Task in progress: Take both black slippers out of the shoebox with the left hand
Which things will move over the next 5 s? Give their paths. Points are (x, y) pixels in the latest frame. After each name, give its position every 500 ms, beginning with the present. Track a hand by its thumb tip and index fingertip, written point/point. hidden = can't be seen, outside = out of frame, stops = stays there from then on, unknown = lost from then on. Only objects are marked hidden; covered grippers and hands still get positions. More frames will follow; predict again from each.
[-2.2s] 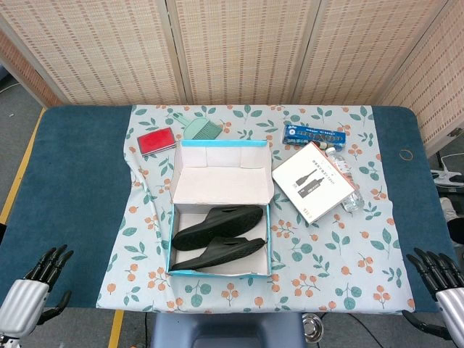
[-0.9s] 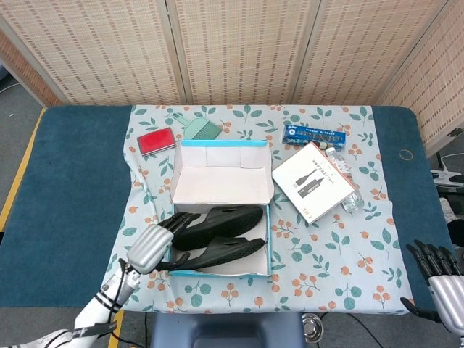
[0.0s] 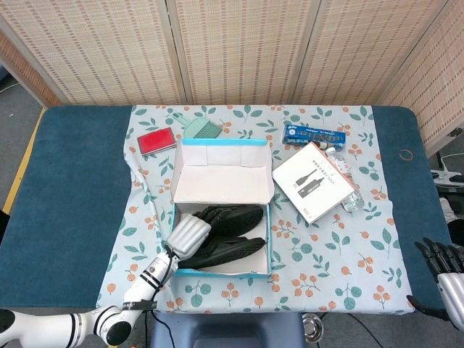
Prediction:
black slipper: (218, 226) (218, 226) (216, 230) (220, 235) (219, 229) (172, 205) (100, 178) (86, 190) (109, 204) (112, 210) (98, 205)
black slipper: (221, 252) (221, 252) (218, 257) (226, 263) (227, 260) stops
left hand: (215, 242)/(231, 211) (204, 248)/(220, 215) (201, 246)/(213, 221) (206, 249)/(213, 228) (206, 243)/(215, 220) (163, 223)/(170, 201) (96, 202)/(99, 181) (84, 207)/(83, 186) (98, 215)/(101, 192) (82, 225)/(92, 185) (136, 264)/(138, 216)
right hand: (407, 296)/(415, 243) (407, 297)/(415, 243) (408, 296)/(416, 244) (410, 296)/(418, 243) (409, 296)/(417, 244) (410, 298)/(418, 246) (409, 302)/(416, 248) (403, 303)/(410, 250) (403, 305)/(409, 250) (404, 307)/(410, 253) (401, 309)/(406, 255)

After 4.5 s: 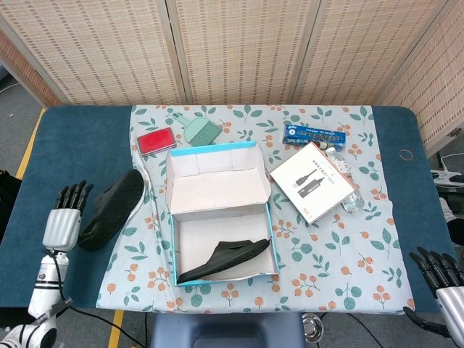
black slipper: (112, 210) (98, 205) (101, 204) stops
black slipper: (227, 258) (227, 258) (227, 258) (227, 258) (226, 259) (227, 254) (224, 240) (206, 227) (146, 228) (77, 233) (88, 250)
left hand: (82, 225)/(92, 185) (136, 264)/(138, 216) (187, 282)/(196, 232) (222, 276)/(230, 231) (226, 273)/(234, 240) (221, 267)/(235, 238) (216, 256)/(235, 224) (200, 247)/(215, 211) (143, 250)/(152, 213) (77, 255)/(80, 218) (91, 271)/(92, 232)

